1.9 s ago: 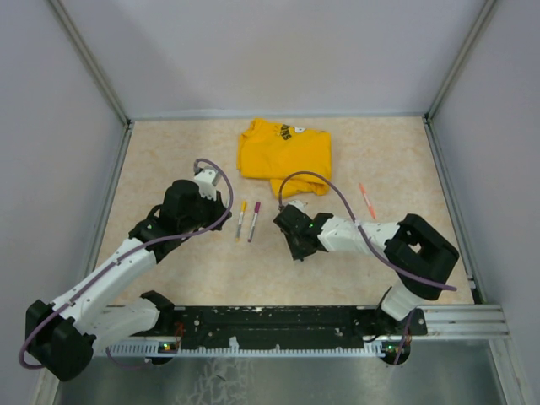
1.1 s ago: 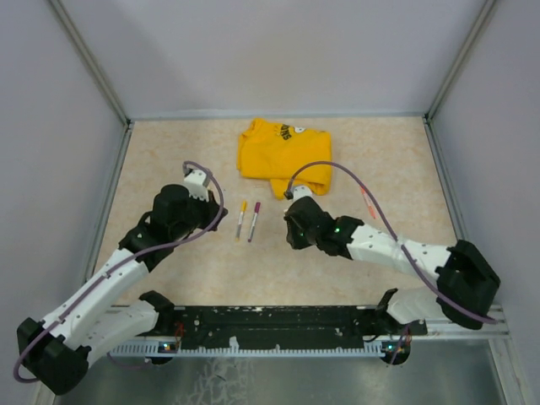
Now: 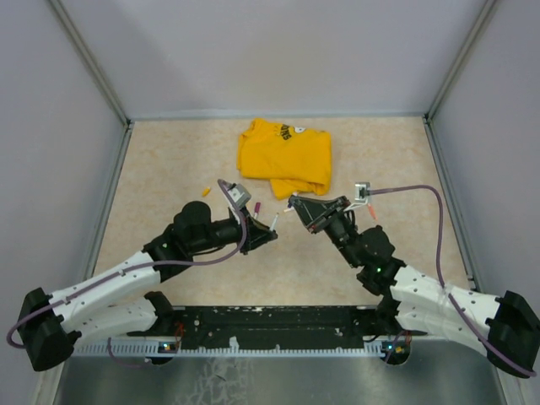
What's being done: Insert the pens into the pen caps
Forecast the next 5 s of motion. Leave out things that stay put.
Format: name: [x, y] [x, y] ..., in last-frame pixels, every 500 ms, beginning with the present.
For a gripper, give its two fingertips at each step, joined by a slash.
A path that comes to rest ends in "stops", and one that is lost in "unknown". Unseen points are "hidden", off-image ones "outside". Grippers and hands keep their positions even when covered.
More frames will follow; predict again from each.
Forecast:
white pen with blue tip: [273, 225] [276, 225] [278, 224] [278, 224] [278, 224] [277, 223] [276, 222] [275, 221] [274, 218] [276, 215] [277, 213]
blue pen cap: [292, 199] [292, 197] [290, 198] [287, 200] [285, 202] [284, 204] [282, 205] [280, 205] [278, 202] [280, 199] [281, 197]
robot's left gripper: [277, 234]/[277, 234] [280, 235]/[281, 235] [281, 234]/[282, 235] [282, 235]/[282, 235] [281, 234]/[281, 234] [281, 233]/[281, 233] [280, 231]/[281, 232] [279, 229]/[279, 229] [279, 224]/[279, 224] [281, 217]/[281, 218] [281, 215]/[281, 216]
robot's right gripper: [293, 195]/[294, 195] [293, 192]/[295, 192] [290, 194]/[291, 194] [287, 197]/[288, 197] [286, 199]/[287, 198] [285, 200]/[286, 199] [282, 202]/[283, 202] [279, 202]/[280, 202] [278, 199]/[279, 198] [275, 205]/[278, 203] [285, 204]/[292, 199]

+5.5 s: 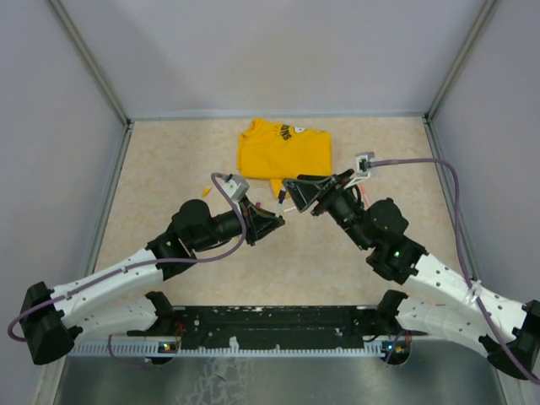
white pen with blue tip: [278, 210] [279, 211] [281, 212] [284, 212] [287, 213] [289, 219] [290, 227] [295, 224] [298, 213] [290, 204] [281, 197]
blue pen cap: [282, 194] [283, 196] [284, 198] [287, 197] [290, 199] [292, 206] [294, 213] [299, 211] [302, 199] [294, 190] [284, 182]
robot's left gripper: [284, 220]/[284, 220] [286, 222]/[286, 222] [286, 221]/[286, 221] [289, 218]/[289, 218] [290, 216]/[291, 216] [292, 223]/[292, 223] [292, 233]/[292, 233] [296, 230]/[296, 231] [304, 215]/[304, 215] [295, 200]/[295, 200] [283, 208]/[284, 208]
robot's right gripper: [285, 178]/[298, 175] [276, 187]/[284, 184] [279, 188]/[280, 187] [283, 188]/[285, 187] [283, 189]/[285, 189] [284, 199]/[286, 198] [288, 210]/[289, 210] [292, 207]/[294, 206] [298, 188]/[300, 187] [291, 195]/[297, 193] [304, 217]/[310, 215]

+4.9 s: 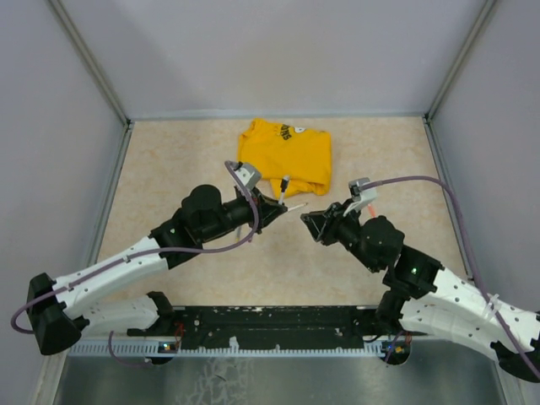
white pen with blue tip: [281, 197] hidden hidden hidden hidden hidden [269, 227] stops
blue pen cap: [284, 182] hidden hidden hidden hidden hidden hidden [272, 213] stops
robot's left gripper: [285, 205]/[286, 206] [275, 221]/[275, 221] [266, 232]/[267, 232] [272, 231]/[272, 231] [268, 232]/[268, 232] [266, 231]/[269, 231] [265, 231]/[271, 232] [262, 216]/[270, 218] [223, 188]/[235, 189] [196, 177]/[213, 177] [193, 188]/[210, 188]
robot's right gripper: [302, 214]/[309, 212] [308, 225]/[314, 225] [311, 232]/[318, 232] [310, 239]/[317, 239] [307, 243]/[314, 243] [305, 243]/[312, 243] [305, 243]/[312, 243] [307, 246]/[316, 245] [308, 246]/[317, 244] [310, 248]/[319, 247] [312, 250]/[321, 249]

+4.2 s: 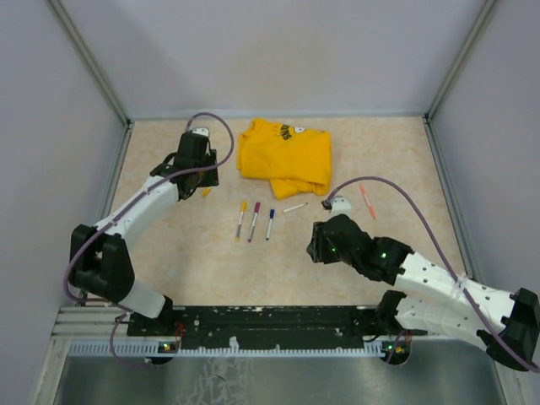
yellow pen cap: [206, 192] [206, 192] [206, 192] [205, 192] hidden hidden [262, 214] hidden hidden [287, 251] [287, 251]
robot's left gripper: [203, 179]/[216, 178] [193, 180]/[210, 180] [196, 189]/[211, 190] [200, 194]/[207, 194] [201, 195]/[203, 195] [221, 194]/[223, 194] [287, 244]/[288, 245] [285, 248]/[288, 249] [280, 248]/[287, 251] [255, 208]/[263, 209] [231, 207]/[240, 208]
robot's right gripper: [308, 248]/[317, 247] [311, 249]/[320, 247] [312, 251]/[320, 249] [311, 251]/[320, 250] [311, 250]/[320, 248] [320, 236]/[328, 236] [332, 233]/[339, 234] [333, 233]/[340, 235] [332, 234]/[339, 235] [316, 231]/[327, 231] [301, 212]/[312, 209]

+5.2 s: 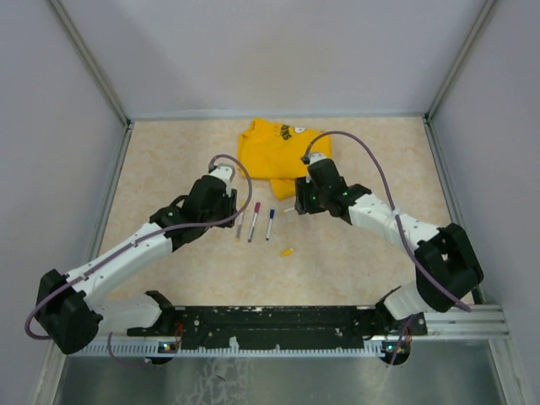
thin white pen with yellow end: [295, 207] [295, 207] [295, 207] [295, 207] [296, 208] [298, 212] [300, 216] [302, 220] stops
robot's right gripper: [297, 206]/[308, 204] [290, 196]/[302, 200] [292, 200]/[303, 204] [296, 204]/[304, 208] [297, 204]/[303, 207] [299, 208]/[304, 210] [299, 212]/[302, 212] [301, 220]/[304, 219] [301, 226]/[306, 225] [298, 220]/[303, 218] [303, 220]/[304, 220]

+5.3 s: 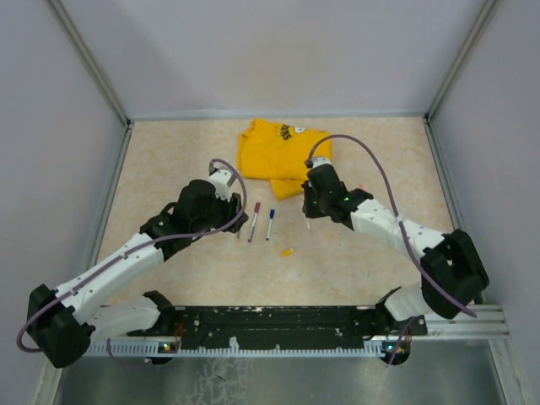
thin white pen with yellow end: [306, 217] [299, 212] [293, 208] [289, 208] [286, 209] [276, 207] [255, 200] [241, 198] [236, 200] stops
robot's left gripper: [235, 212]/[247, 217] [272, 219]/[284, 225] [281, 216]/[292, 221] [285, 218]/[293, 223] [289, 219]/[290, 220] [277, 216]/[278, 216] [258, 212]/[259, 212] [242, 206]/[243, 206] [239, 212]/[240, 213] stops
robot's right gripper: [305, 209]/[307, 209] [302, 209]/[303, 209] [293, 200]/[294, 201] [288, 200]/[289, 200] [287, 203]/[288, 203] [295, 207]/[300, 207] [306, 222]/[315, 223] [283, 236]/[294, 239] [281, 246]/[291, 250] [284, 251]/[292, 254] [289, 250]/[293, 251]

